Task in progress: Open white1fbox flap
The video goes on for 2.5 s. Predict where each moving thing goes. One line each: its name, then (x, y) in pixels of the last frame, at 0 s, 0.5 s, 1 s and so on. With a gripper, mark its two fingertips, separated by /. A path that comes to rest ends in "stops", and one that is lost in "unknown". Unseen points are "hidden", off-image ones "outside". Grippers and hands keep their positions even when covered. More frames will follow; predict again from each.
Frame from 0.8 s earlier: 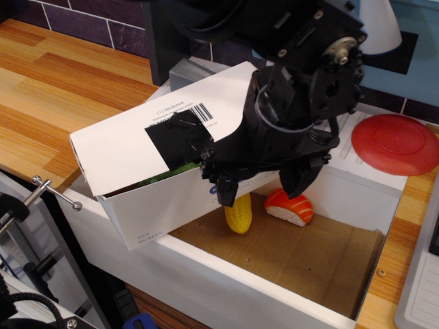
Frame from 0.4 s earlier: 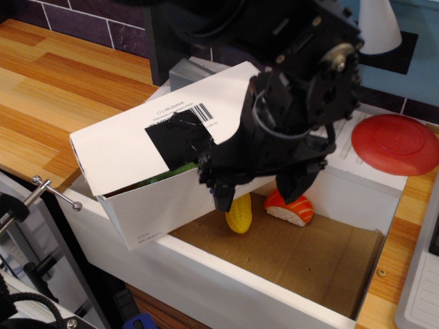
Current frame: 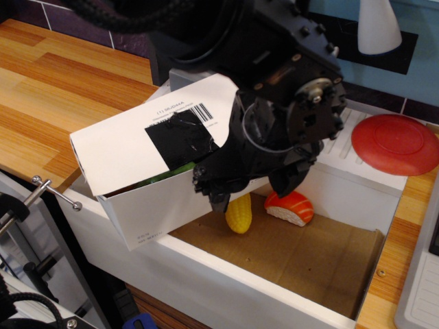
white box flap with black tape: (176, 126) (176, 125) (175, 120) (166, 102) (154, 82) (142, 62)
black robot gripper: (219, 211)/(281, 197) (213, 193)/(274, 177) (207, 176)/(268, 160) (196, 136)/(256, 121) (174, 96)/(234, 84) (153, 56)/(212, 46)

